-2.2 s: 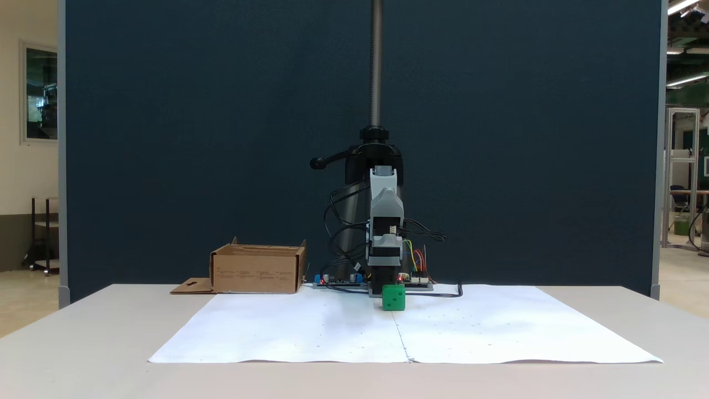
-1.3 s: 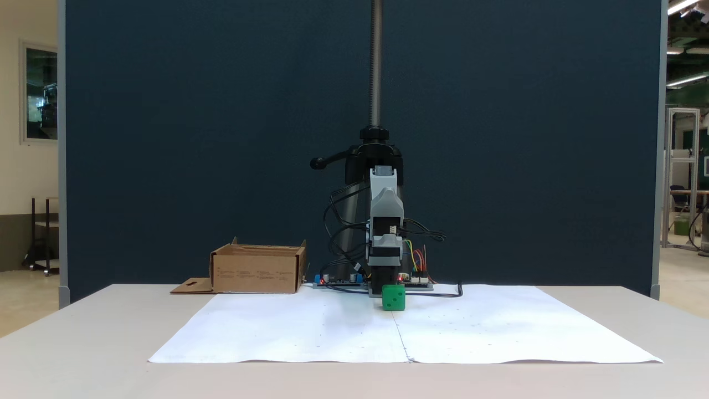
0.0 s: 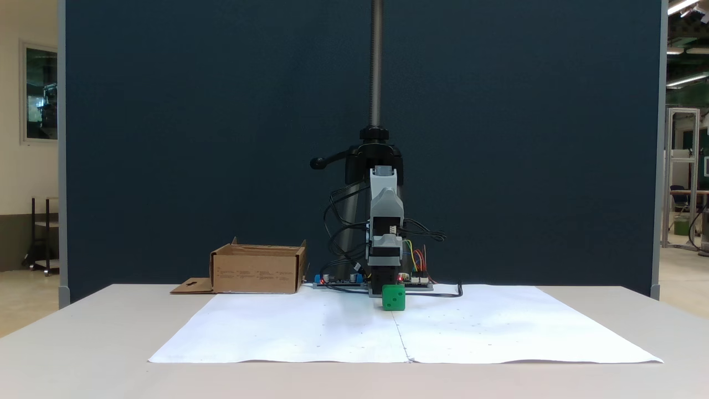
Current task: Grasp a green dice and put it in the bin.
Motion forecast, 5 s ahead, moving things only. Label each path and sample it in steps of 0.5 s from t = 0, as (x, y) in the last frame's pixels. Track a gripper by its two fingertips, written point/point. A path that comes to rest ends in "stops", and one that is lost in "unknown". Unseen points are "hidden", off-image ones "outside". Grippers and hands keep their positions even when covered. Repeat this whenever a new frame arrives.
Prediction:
gripper: (389, 193)/(392, 229) (389, 193)/(392, 229) (389, 182)/(392, 217) (391, 167)/(393, 203) (396, 178)/(396, 211) (394, 217)/(393, 235) (389, 235)/(389, 239) (388, 260)/(388, 253) (389, 265)/(388, 257) (389, 271)/(389, 264) (391, 276)/(391, 271)

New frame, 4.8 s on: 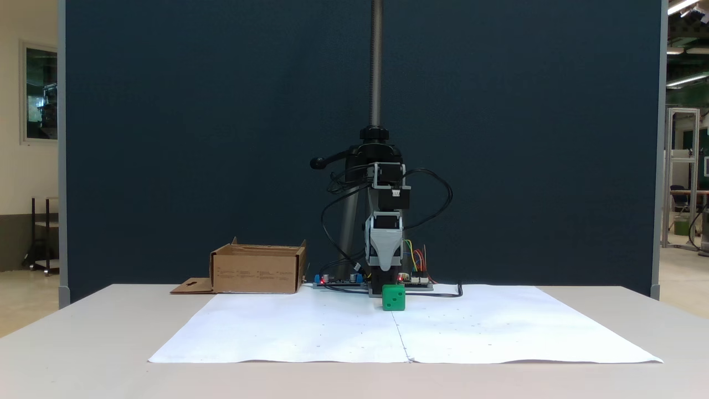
gripper: (389, 274)/(390, 269) (395, 284)/(394, 280) (398, 293)/(397, 291) (395, 296)/(396, 293) (395, 303)/(396, 298) (398, 308)/(398, 302) (398, 313)/(398, 307) (397, 314)/(398, 308) stops

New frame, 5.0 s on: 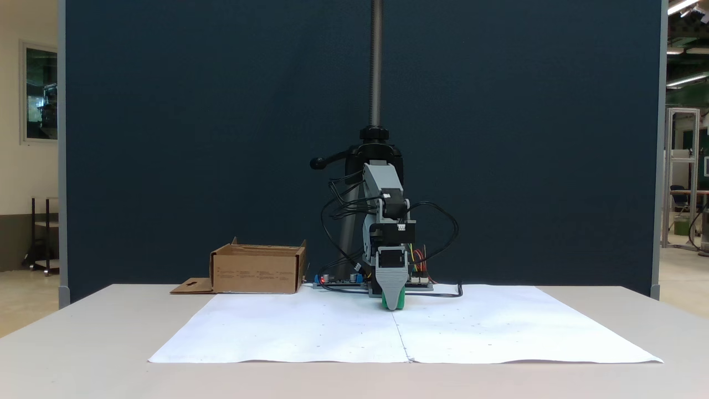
green dice: (393, 297) (390, 292) (374, 277) (333, 268) (294, 249) (287, 230) (281, 215) (266, 229) (263, 247) hidden hidden
gripper: (395, 315)/(396, 312) (393, 304)/(396, 307) (379, 287)/(385, 295) (325, 274)/(337, 284) (273, 248)/(285, 259) (272, 235)/(284, 246) (264, 212)/(274, 223) (251, 237)/(263, 245) (239, 253)/(259, 264) (226, 223)/(245, 239) (238, 173)/(255, 201)

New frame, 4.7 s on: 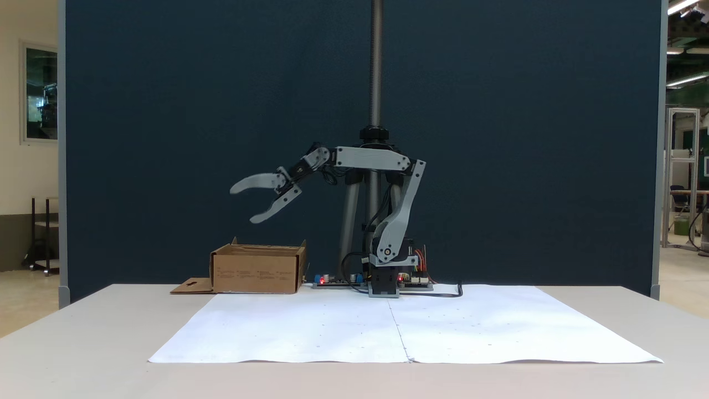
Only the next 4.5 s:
gripper: (225, 200)/(242, 220) (271, 157)/(285, 190) (377, 175)/(378, 209) (401, 242)/(398, 271) (393, 248)/(392, 280) (386, 225)/(386, 260) (386, 193)/(386, 228) stops

